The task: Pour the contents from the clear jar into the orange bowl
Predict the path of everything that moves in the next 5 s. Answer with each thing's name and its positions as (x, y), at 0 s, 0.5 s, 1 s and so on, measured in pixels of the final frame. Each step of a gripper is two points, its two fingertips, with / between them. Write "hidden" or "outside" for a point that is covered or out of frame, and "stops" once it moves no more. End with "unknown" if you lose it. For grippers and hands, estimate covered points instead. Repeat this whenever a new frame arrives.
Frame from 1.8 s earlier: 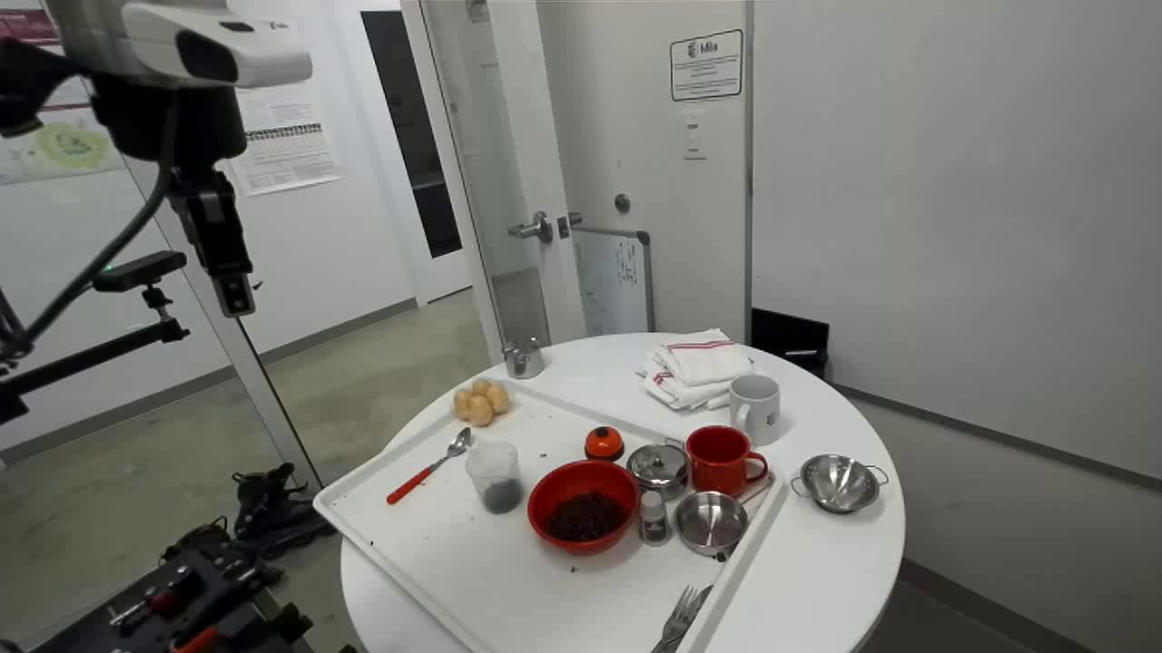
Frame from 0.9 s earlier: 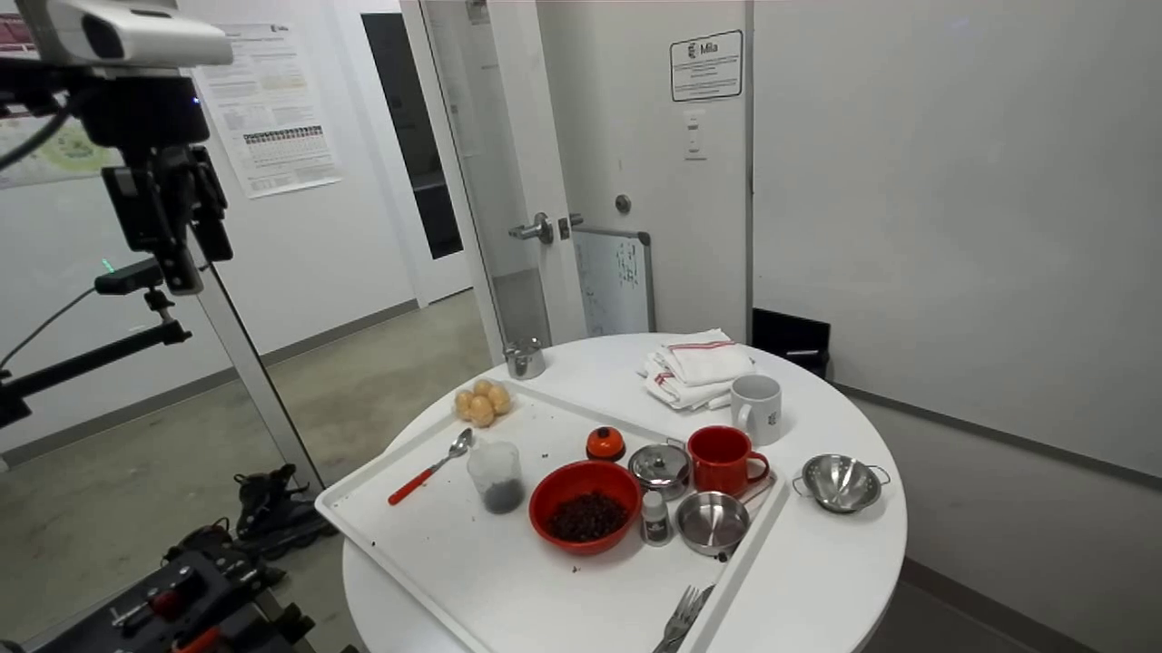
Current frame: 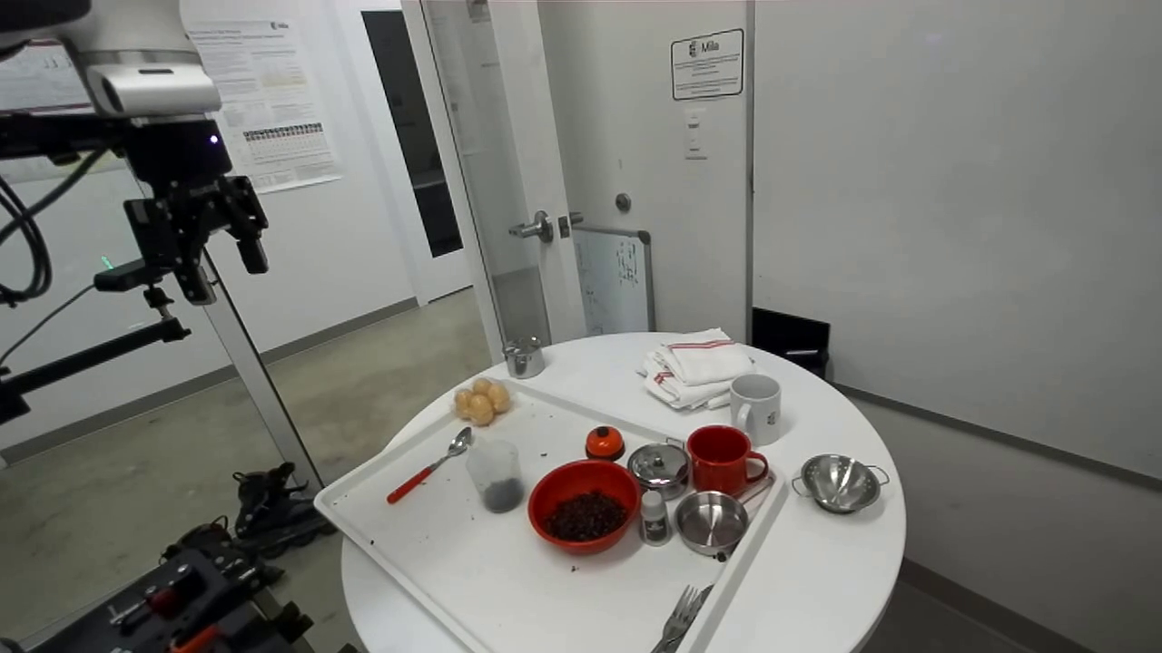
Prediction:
clear plastic measuring jar: (494, 477) (494, 477) (494, 477) (494, 477) (494, 477) (494, 477) (494, 477) (494, 477) (494, 477) (491, 460) (481, 395)
gripper: (212, 302)/(262, 273) (268, 347)/(317, 323) (337, 374)/(385, 353) (344, 382)/(395, 363) (395, 418)/(445, 402) (435, 435)/(481, 420) (446, 432)/(492, 418) (451, 447)/(497, 433) (460, 457)/(489, 448) (463, 448)/(476, 444) (444, 382)/(455, 376)

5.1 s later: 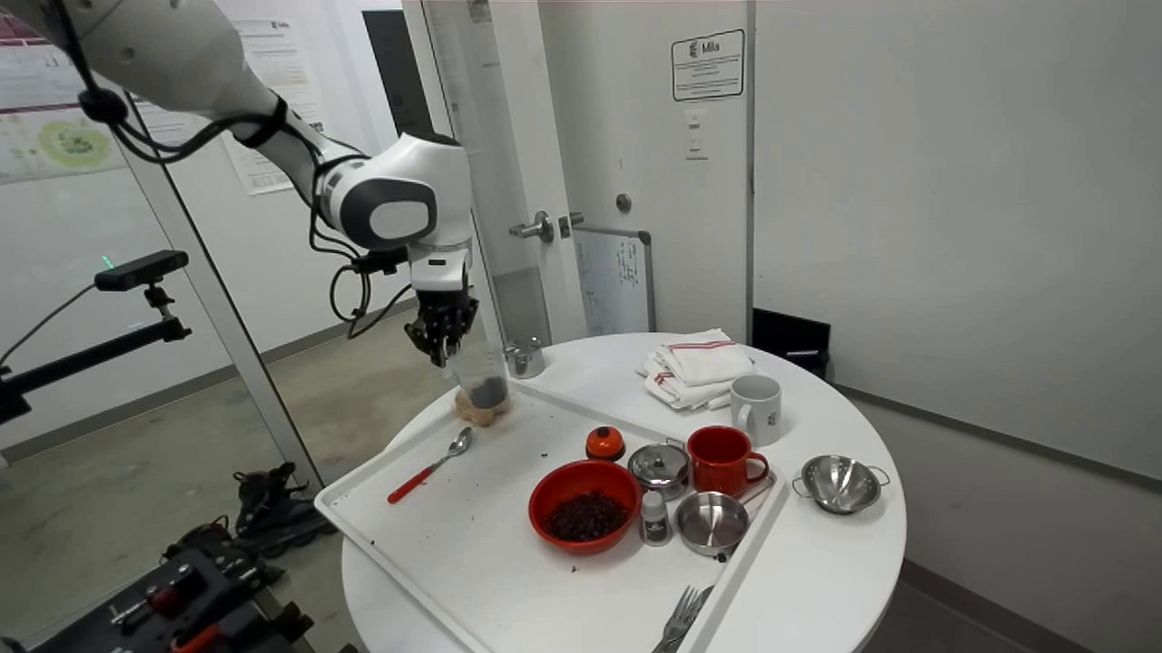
gripper: (442, 367)/(453, 360) (427, 365)/(440, 359) (422, 368)/(435, 362) (447, 364)/(461, 361) (473, 342)/(489, 338) (462, 330)/(480, 323) (439, 337)/(457, 327) (428, 337)/(445, 328) (438, 337)/(455, 330) (446, 327)/(464, 319) (458, 316)/(477, 308)

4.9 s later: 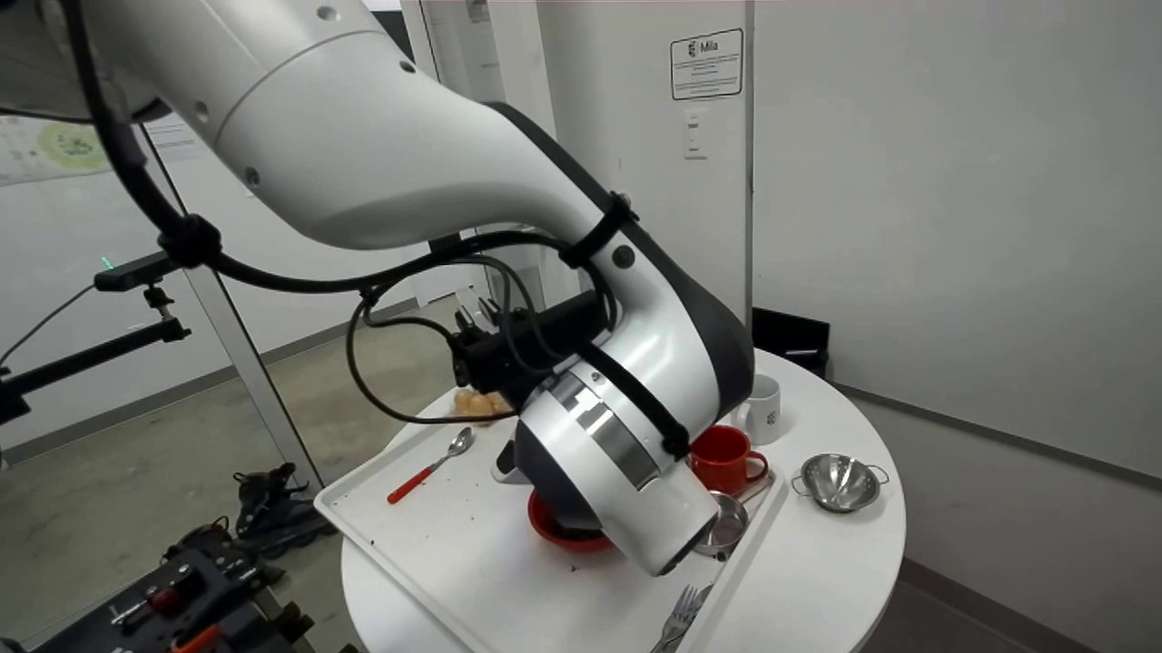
clear plastic measuring jar: hidden hidden hidden (475, 399) (469, 434) (463, 468) (454, 497) (442, 521) (440, 529) stops
gripper: (456, 317)/(475, 310) (470, 322)/(489, 315) (460, 341)/(476, 333) (421, 368)/(434, 358) (390, 421)/(401, 410) (396, 483)/(405, 470) (403, 504)/(411, 491) (388, 526)/(397, 512) (391, 542)/(406, 523) (384, 538)/(418, 499) (382, 478)/(421, 434)

